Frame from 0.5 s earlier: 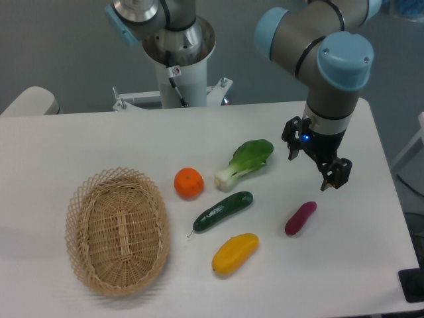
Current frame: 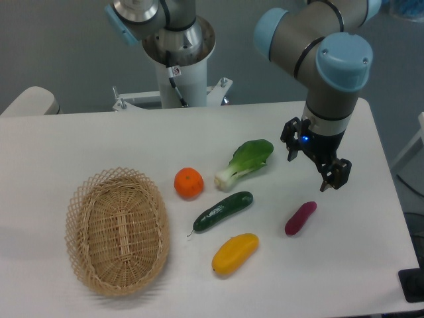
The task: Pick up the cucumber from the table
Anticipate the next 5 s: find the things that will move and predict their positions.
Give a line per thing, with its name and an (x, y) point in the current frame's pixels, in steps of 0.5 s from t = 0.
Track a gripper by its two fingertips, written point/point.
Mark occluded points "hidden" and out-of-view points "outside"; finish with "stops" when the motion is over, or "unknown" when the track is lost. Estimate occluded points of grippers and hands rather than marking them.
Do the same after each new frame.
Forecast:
dark green cucumber: (223, 211) (223, 211) (223, 211) (223, 211) (223, 211) (224, 212) (226, 213) (235, 214) (266, 206) (306, 183) (323, 170)
gripper: (323, 188)/(292, 160) (318, 190)/(288, 163) (287, 207)/(256, 183) (254, 215)/(225, 195) (243, 214)/(217, 193) (239, 216)/(213, 195) (231, 211)/(222, 204) (236, 214)/(229, 209) (271, 206)/(263, 200) (316, 183)/(309, 176) (333, 168)/(325, 161)

